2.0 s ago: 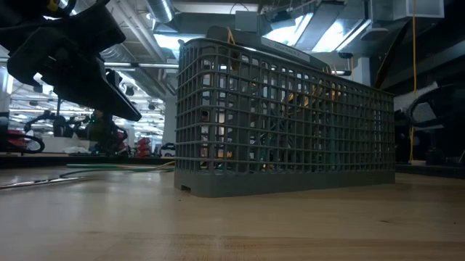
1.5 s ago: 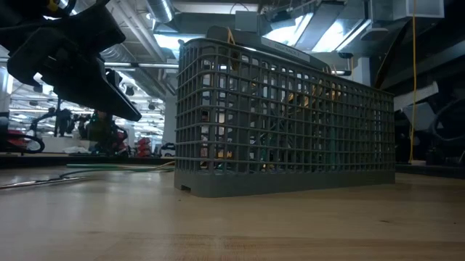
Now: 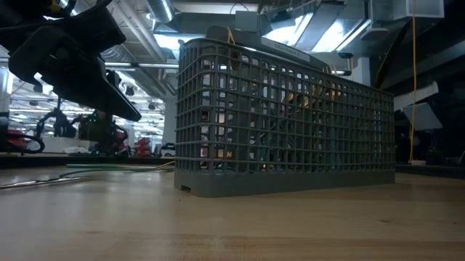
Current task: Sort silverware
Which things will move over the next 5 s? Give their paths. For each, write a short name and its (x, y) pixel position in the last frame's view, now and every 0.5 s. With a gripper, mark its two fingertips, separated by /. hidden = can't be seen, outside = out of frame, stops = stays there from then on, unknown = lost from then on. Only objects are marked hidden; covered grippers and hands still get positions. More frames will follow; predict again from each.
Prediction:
robot's left gripper: (139, 118)/(135, 118) (139, 118)/(135, 118) (113, 134)/(108, 134) (114, 131)/(109, 129) (117, 124)/(111, 122) stops

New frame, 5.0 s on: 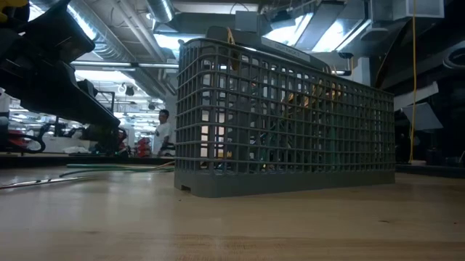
gold knife with green handle: hidden hidden (456, 173) (431, 147) (410, 132) (399, 106) (402, 72) (411, 44) (413, 24) (400, 7) hidden
robot's right gripper: outside outside outside outside outside/(464, 153) (450, 118)/(443, 125) (421, 53)/(412, 62) (388, 25)/(382, 32) outside outside outside

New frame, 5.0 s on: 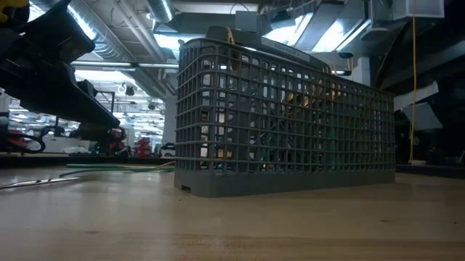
gray cutlery basket: (278, 122) (278, 122) (278, 122) (277, 122) (276, 122) (276, 122) (276, 122) (276, 122) (286, 124) (289, 125) (290, 125)
gold knife with green handle: hidden hidden (352, 33) (338, 61) (343, 98) (344, 100) (344, 100) (344, 100) (350, 102) stops
robot's left gripper: (117, 124)/(112, 122) (117, 124)/(112, 122) (117, 124)/(112, 122) (117, 124)/(112, 122) (117, 125)/(113, 121) (93, 93)/(89, 75) (98, 18)/outside (176, 26)/(177, 6) (193, 55)/(195, 40) (155, 62)/(155, 45) (144, 119)/(147, 114)
robot's right gripper: outside outside (352, 23)/(352, 24) (347, 73)/(347, 73) (345, 77)/(345, 77) (334, 34)/(334, 35) (359, 41)/(358, 41) (386, 56)/(385, 57) (392, 68)/(390, 70) stops

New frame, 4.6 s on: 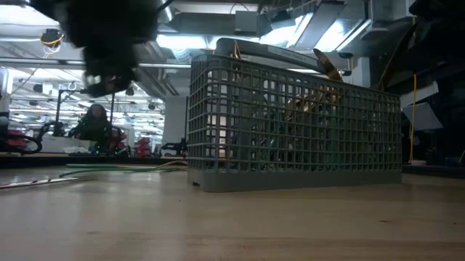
gray cutlery basket: (290, 125) (290, 125) (290, 125) (290, 125) (290, 125) (290, 125) (290, 125) (290, 125) (290, 125) (290, 125) (302, 124)
gold knife with green handle: (352, 103) (352, 103) (352, 103) (352, 103) (352, 103) (352, 103) (352, 103) (352, 103) (352, 103) (352, 103) (362, 104)
gold utensil with curved green handle: (129, 170) (129, 170) (129, 170) (130, 170) (133, 170) (143, 150) (153, 94) (177, 34) hidden (301, 10) (327, 24)
robot's left gripper: (134, 80)/(133, 64) (143, 125)/(146, 121) (157, 143)/(159, 141) (165, 165)/(167, 166) (166, 175)/(168, 176) (172, 159)/(172, 159) (172, 95)/(173, 95) (204, 11)/(205, 10) outside outside outside

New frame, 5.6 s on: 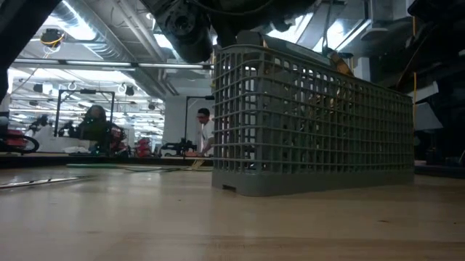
gold utensil with curved green handle: (328, 28) (326, 29) (324, 30) (323, 30) (325, 30) (325, 30) (325, 31) (316, 34) (301, 36) (303, 32) (305, 28)
robot's right gripper: (385, 69)/(384, 70) (384, 71)/(383, 73) (378, 38)/(376, 40) outside outside outside outside outside outside outside outside

